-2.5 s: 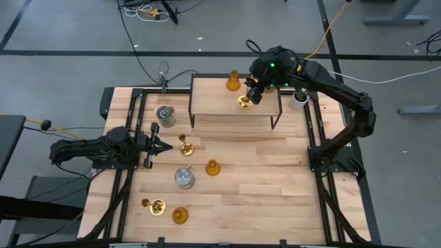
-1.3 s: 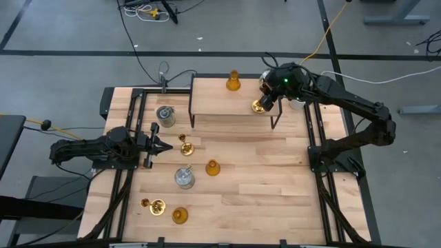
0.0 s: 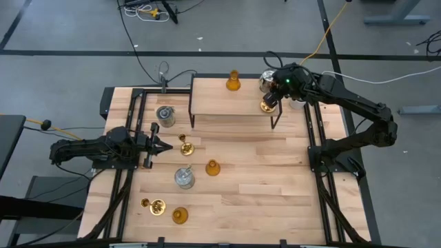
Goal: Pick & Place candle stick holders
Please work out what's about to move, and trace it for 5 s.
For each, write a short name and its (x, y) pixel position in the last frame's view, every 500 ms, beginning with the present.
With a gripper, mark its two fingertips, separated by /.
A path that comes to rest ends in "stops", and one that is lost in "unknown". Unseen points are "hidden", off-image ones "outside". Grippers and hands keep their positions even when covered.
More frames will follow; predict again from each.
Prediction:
robot's right gripper: (269, 87)/(275, 82) (270, 88)/(275, 84) (267, 91)/(277, 84) (268, 83)/(280, 74) (254, 69)/(265, 60) (249, 69)/(259, 61) (256, 74)/(267, 64) (272, 61)/(286, 54) (273, 71)/(283, 68) (273, 76)/(281, 74) (275, 75)/(279, 74)

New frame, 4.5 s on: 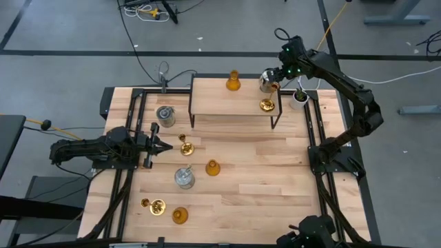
silver tin can: (268, 81) (267, 82) (266, 83) (265, 83) (264, 83) (264, 83) (263, 83) (263, 83) (258, 86) (255, 87) (254, 87)
robot's right gripper: (273, 76)/(281, 74) (275, 75)/(279, 74) (275, 74)/(275, 74) (272, 74)/(272, 74) (270, 72)/(270, 72) (269, 70)/(273, 68) (280, 72)/(281, 71) (272, 78)/(272, 78) (265, 81)/(265, 81) (263, 81)/(263, 81) (264, 69)/(264, 69)

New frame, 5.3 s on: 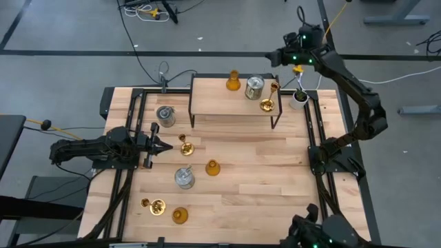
robot's right gripper: (265, 56)/(265, 56) (260, 52)/(260, 52) (252, 57)/(252, 57) (242, 66)/(242, 66) (244, 73)/(244, 73) (247, 78)/(247, 78) (252, 79)/(252, 79) (254, 80)/(254, 80) (254, 83)/(254, 83) (251, 86)/(251, 86) (248, 87)/(248, 87)

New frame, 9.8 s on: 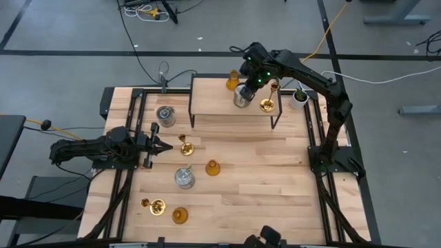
robot's right gripper: (245, 90)/(245, 90) (243, 91)/(243, 91) (247, 84)/(247, 84) (253, 88)/(253, 88) (244, 92)/(244, 92) (240, 80)/(240, 80) (228, 68)/(228, 68) (229, 63)/(229, 63) (247, 74)/(247, 74) (256, 93)/(256, 93) (255, 117)/(255, 117)

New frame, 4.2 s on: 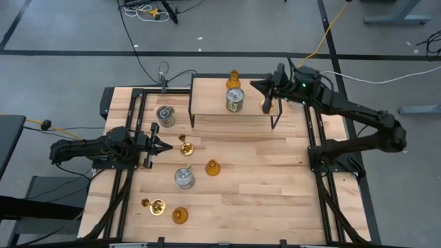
robot's right gripper: (250, 82)/(250, 82) (257, 103)/(257, 103) (256, 122)/(256, 122) (265, 135)/(265, 135) (271, 140)/(271, 140) (274, 144)/(274, 144) (278, 146)/(278, 146) stops

